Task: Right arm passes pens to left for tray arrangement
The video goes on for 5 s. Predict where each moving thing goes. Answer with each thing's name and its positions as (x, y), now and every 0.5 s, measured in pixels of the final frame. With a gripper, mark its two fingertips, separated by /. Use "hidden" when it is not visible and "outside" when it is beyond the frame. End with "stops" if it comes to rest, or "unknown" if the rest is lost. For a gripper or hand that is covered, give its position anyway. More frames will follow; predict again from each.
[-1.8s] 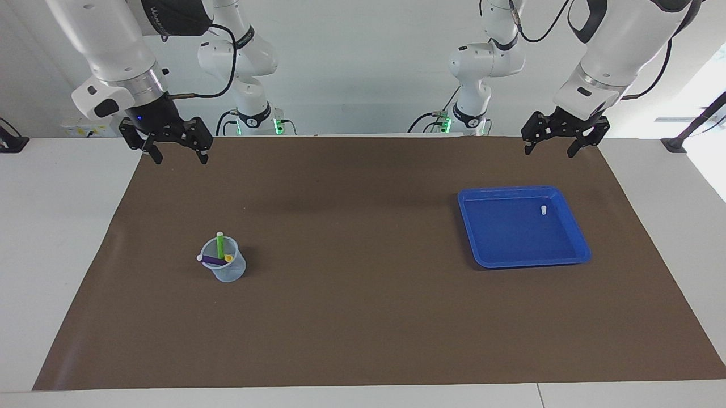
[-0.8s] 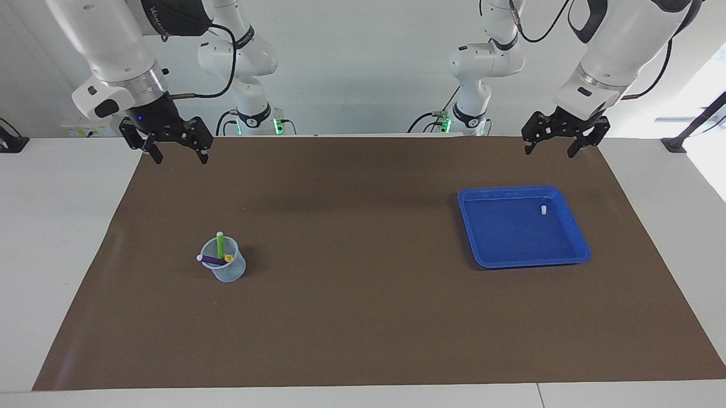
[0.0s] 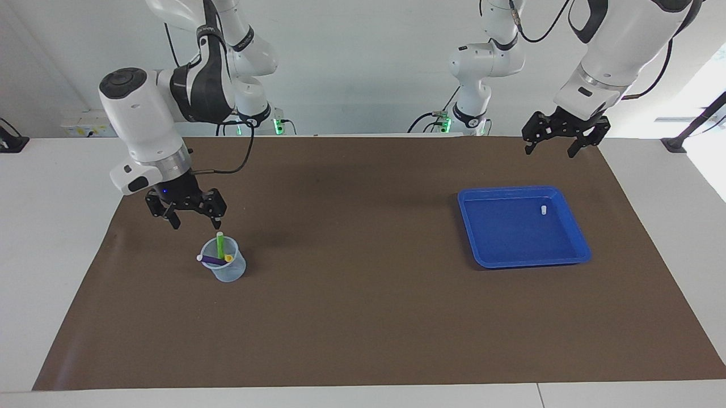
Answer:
purple pen: (216, 262) (216, 262) (216, 262) (218, 262) (216, 251) (216, 222) (281, 214) (357, 206) (399, 183) (413, 173) (413, 173)
robot's left gripper: (530, 152)/(570, 154) (530, 152)/(570, 154) (530, 152)/(570, 154) (530, 151)/(569, 154) (529, 152)/(569, 154) (528, 151)/(568, 154) (501, 153)/(527, 147) (460, 173)/(462, 152) (436, 186)/(420, 159) (427, 191)/(412, 165) (422, 190)/(412, 172)
robot's right gripper: (179, 226)/(217, 226) (180, 249)/(211, 256) (195, 256)/(213, 266) (203, 262)/(207, 265) (196, 254)/(200, 257) (187, 215)/(192, 217) (266, 209)/(269, 211) (343, 195)/(346, 198) (387, 168)/(390, 170) stops

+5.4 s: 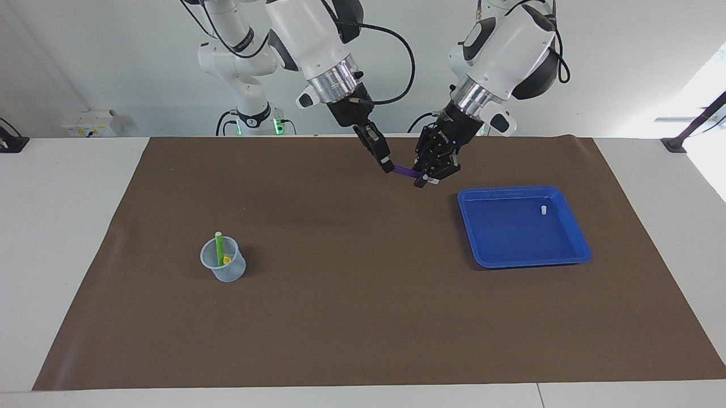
purple pen: (413, 173) (413, 175) (437, 185) (473, 193) (508, 199) (516, 214) (501, 227) (496, 233) stops
green pen: (220, 254) (220, 254) (220, 254) (220, 254) (220, 254) (220, 254) (220, 254) (220, 254) (217, 248) (222, 227) (278, 205)
robot's left gripper: (419, 187)/(413, 177) (417, 186)/(414, 181) (429, 191)/(425, 186) (490, 206)/(488, 201) (523, 214)/(526, 210) (510, 231)/(515, 230) (498, 235)/(504, 234) (494, 239)/(503, 237) (491, 241)/(519, 236) (506, 228)/(537, 224) (501, 201)/(522, 190)
robot's right gripper: (388, 168)/(391, 171) (388, 170)/(390, 173) (369, 168)/(384, 179) (288, 188)/(318, 194) (218, 210)/(249, 212) (209, 229)/(235, 227) (207, 240)/(228, 238) (211, 241)/(227, 239) (214, 239)/(220, 238) (198, 202)/(205, 202) (273, 183)/(281, 181)

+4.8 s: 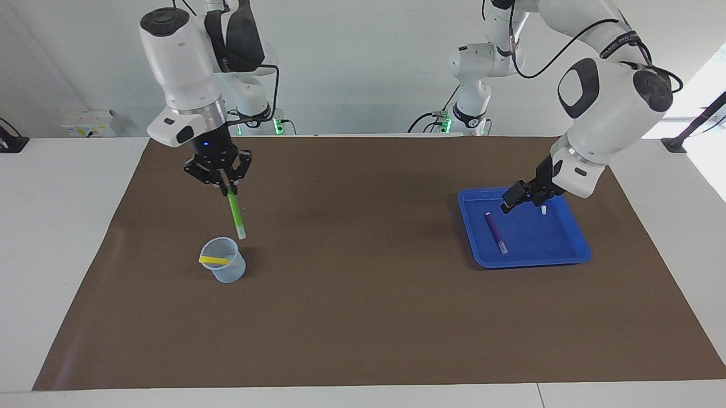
green pen: (236, 213) (325, 195) (369, 181) (404, 155) (407, 154) (407, 154) (407, 154) (406, 152) (407, 153) (431, 160) (493, 193)
robot's left gripper: (506, 212)/(535, 205) (493, 191)/(505, 177) (454, 184)/(457, 170) (421, 177)/(420, 158) (409, 161)/(405, 141) (407, 163)/(401, 145) (404, 163)/(400, 151) (403, 161)/(402, 158) (406, 162)/(405, 159) (442, 176)/(440, 173) (501, 203)/(502, 201)
robot's right gripper: (226, 194)/(233, 192) (314, 176)/(321, 173) (364, 159)/(369, 154) (387, 140)/(391, 135) (389, 138)/(393, 133) (389, 138)/(393, 133) (389, 138)/(393, 133) (391, 137)/(394, 132) (389, 140)/(396, 130) (353, 153)/(377, 124) (275, 182)/(309, 157)

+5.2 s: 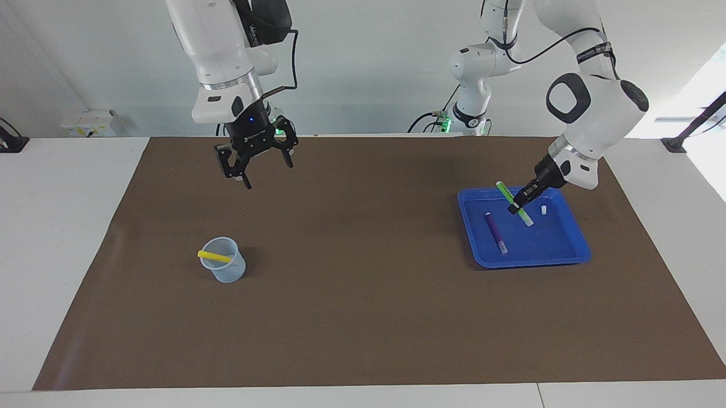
green pen: (515, 204) (527, 222) (525, 229) (523, 233) stops
yellow pen: (219, 257) (219, 257) (219, 257) (219, 257) (219, 257) (219, 257) (220, 257) (220, 254) (243, 231) (290, 210) (364, 184)
robot's left gripper: (512, 212)/(515, 210) (523, 229)/(528, 229) (520, 238)/(525, 237) (518, 239)/(530, 238) (513, 238)/(541, 236) (522, 234)/(551, 231) (525, 222)/(547, 213) (511, 200)/(517, 184) (507, 197)/(495, 173) (482, 194)/(467, 167) (424, 182)/(411, 154)
robot's right gripper: (250, 186)/(289, 167) (189, 200)/(231, 195) (185, 228)/(218, 234) (195, 238)/(222, 250) (193, 247)/(217, 258) (196, 250)/(216, 260) (203, 257)/(208, 259) (196, 255)/(202, 257) (204, 216)/(210, 217) (287, 201)/(290, 204) (351, 176)/(353, 179)

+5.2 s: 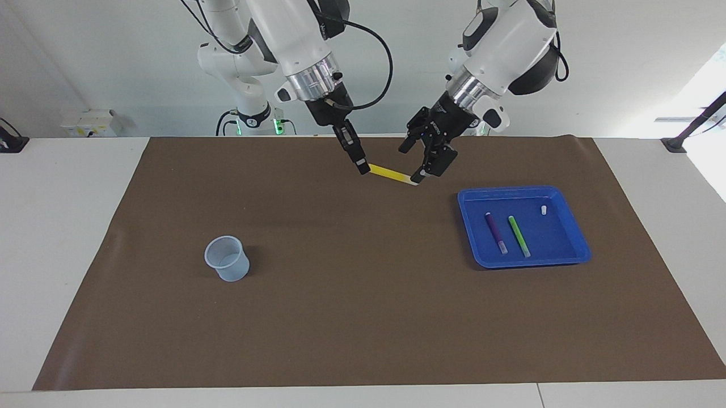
yellow pen: (391, 175) (408, 164) (410, 164) (411, 166) (411, 167) (417, 171) (442, 180) (526, 204) (543, 213) (548, 221) (537, 223)
robot's left gripper: (413, 181)/(400, 154) (415, 184)/(398, 159) (414, 186)/(401, 166) (410, 184)/(402, 172) (408, 182)/(405, 177) (414, 184)/(411, 180) (456, 199)/(453, 195) (523, 217)/(523, 213) (547, 227)/(550, 225) (541, 226)/(546, 226) (532, 226)/(537, 226)
robot's right gripper: (368, 167)/(370, 170) (383, 158)/(385, 161) (383, 158)/(385, 161) (383, 160)/(385, 164) (385, 161)/(388, 164) (382, 159)/(388, 166) (333, 169)/(353, 184) (249, 187)/(280, 197) (164, 189)/(202, 195) (142, 158)/(181, 164) (147, 153)/(186, 159)

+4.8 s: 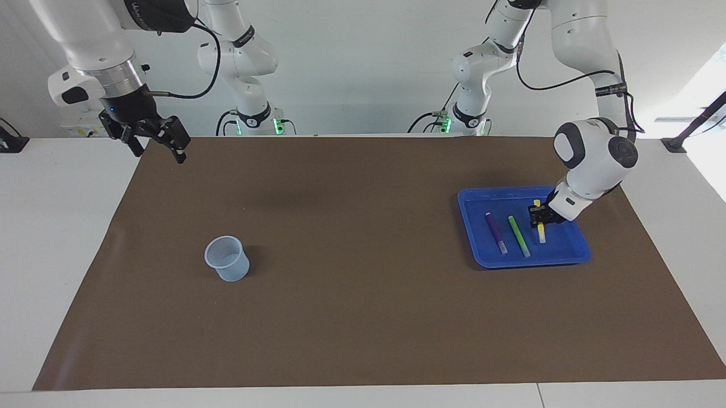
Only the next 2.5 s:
robot's left gripper: (534, 227)/(538, 227) (531, 226)/(541, 226) (527, 226)/(555, 225) (545, 217)/(578, 218) (546, 173)/(585, 172) (551, 141)/(591, 139)
robot's right gripper: (142, 154)/(181, 160) (154, 153)/(195, 158) stops

